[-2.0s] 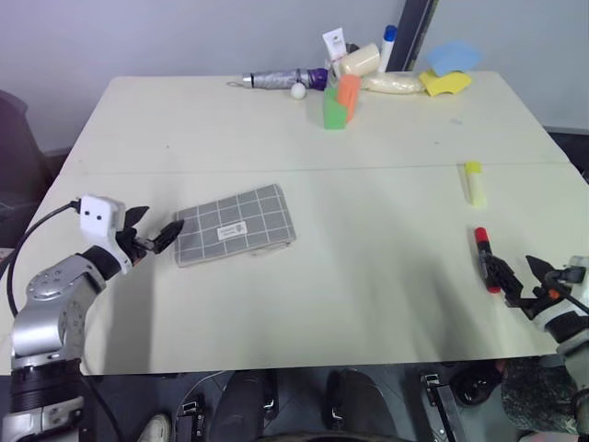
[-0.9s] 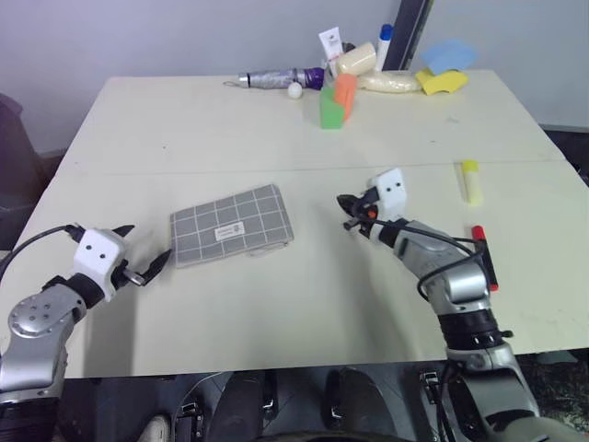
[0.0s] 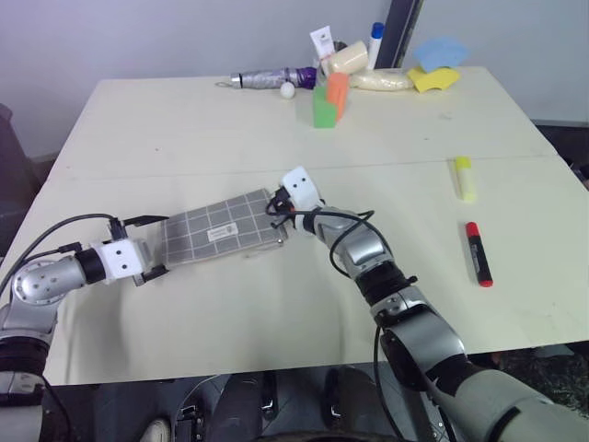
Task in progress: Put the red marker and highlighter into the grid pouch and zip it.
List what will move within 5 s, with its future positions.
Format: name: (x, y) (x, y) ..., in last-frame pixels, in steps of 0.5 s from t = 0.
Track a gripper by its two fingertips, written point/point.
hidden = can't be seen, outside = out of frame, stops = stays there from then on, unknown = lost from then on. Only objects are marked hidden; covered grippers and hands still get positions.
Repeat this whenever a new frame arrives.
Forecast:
gray grid pouch: (224, 228) (214, 236) (222, 221) (267, 185) (281, 186) (293, 187) (307, 197) (331, 201) (356, 205) (377, 206) (366, 198)
red and black marker: (479, 254) (478, 253) (479, 254) (480, 254) (481, 255) (482, 255) (482, 255) (485, 258) (488, 260) (489, 261) (479, 256)
yellow highlighter: (466, 180) (465, 179) (467, 180) (467, 180) (467, 180) (468, 180) (469, 181) (472, 183) (476, 185) stops
left gripper: (169, 218)/(179, 263) (187, 223)/(188, 272) (208, 236)/(203, 246) (249, 203)/(255, 204) (263, 204)/(268, 205) (273, 205)/(278, 207) (289, 212)/(294, 215) (310, 219)/(314, 223) (331, 226)/(334, 230) (350, 229)/(352, 233) (335, 222)/(339, 225)
right gripper: (271, 204)/(275, 200) (265, 211)/(270, 206) (282, 205)/(288, 201) (345, 168)/(361, 161) (336, 167)/(349, 161) (326, 170)/(331, 167) (299, 214)/(303, 211) (362, 233)/(379, 225) (426, 251)/(455, 240) (472, 267)/(508, 253) (474, 257)/(486, 251)

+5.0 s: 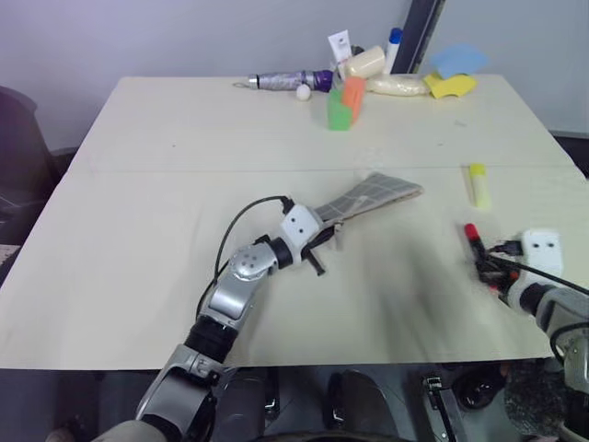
gray grid pouch: (366, 198) (354, 192) (355, 195) (356, 211) (350, 224) (329, 189) (322, 182) (324, 185) (326, 187) (335, 189) (336, 191)
red and black marker: (482, 259) (433, 219) (425, 219) (422, 229) hidden (341, 191) (334, 184) (336, 186) (334, 189) (332, 192) (329, 195)
yellow highlighter: (480, 186) (485, 189) (485, 189) (485, 189) (485, 188) (483, 187) (483, 187) (482, 185) (436, 189) (393, 210) (389, 204)
left gripper: (336, 222)/(340, 226) (325, 215)/(329, 220) (326, 218)/(329, 223) (330, 232)/(332, 237) (329, 241)/(329, 247) (302, 210)/(306, 214) (297, 203)/(302, 207) (299, 205)/(304, 209) (301, 208)/(306, 212) (308, 210)/(313, 214) (310, 212)/(314, 215)
right gripper: (477, 259)/(489, 253) (430, 230)/(442, 222) (421, 227)/(432, 219) (406, 238)/(415, 228) (373, 249)/(382, 236) (412, 227)/(445, 198) (460, 196)/(495, 187) (471, 198)/(491, 195) (442, 211)/(456, 201) (404, 231)/(419, 216) (399, 224)/(413, 209)

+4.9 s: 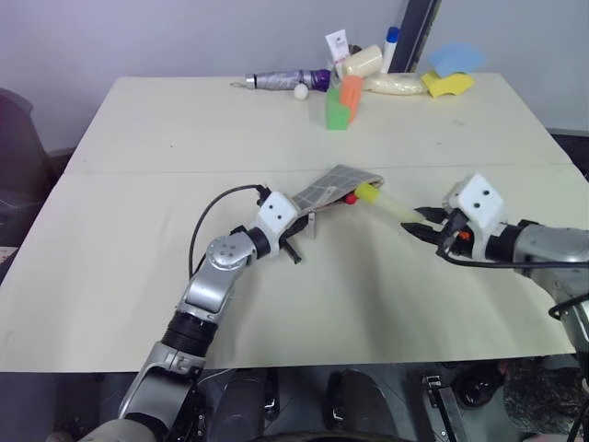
gray grid pouch: (336, 191) (337, 194) (339, 198) (343, 202) (345, 206) (345, 206) (347, 210) (353, 227) (355, 229) (359, 201) (362, 176)
red and black marker: (329, 194) (326, 197) (323, 200) (325, 205) (327, 208) hidden hidden hidden hidden (359, 189) hidden
yellow highlighter: (390, 203) (383, 208) (375, 212) (382, 216) (386, 222) (378, 224) (379, 226) (372, 241) (370, 240) (371, 201) hidden
left gripper: (309, 211)/(314, 215) (313, 215)/(317, 219) (318, 219)/(320, 224) (320, 221)/(322, 227) (320, 222)/(322, 227) (320, 222)/(322, 227) (321, 224)/(323, 229) (327, 236)/(326, 242) (330, 238)/(328, 244) (327, 210)/(330, 215) (333, 191)/(338, 195)
right gripper: (400, 224)/(415, 209) (393, 226)/(406, 211) (385, 228)/(397, 212) (392, 231)/(403, 214) (399, 237)/(408, 219) (391, 237)/(400, 219) (393, 239)/(401, 221) (387, 253)/(386, 232) (376, 272)/(375, 230) (384, 231)/(402, 185) (340, 220)/(363, 195)

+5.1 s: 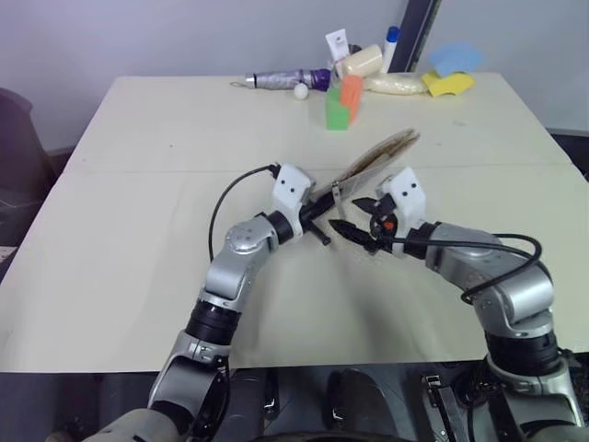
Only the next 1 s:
gray grid pouch: (363, 171) (361, 169) (355, 189)
left gripper: (335, 188)/(340, 192) (331, 187)/(336, 192) (311, 197)/(326, 208)
right gripper: (329, 220)/(352, 201) (353, 197)/(358, 193) (419, 173)/(434, 162)

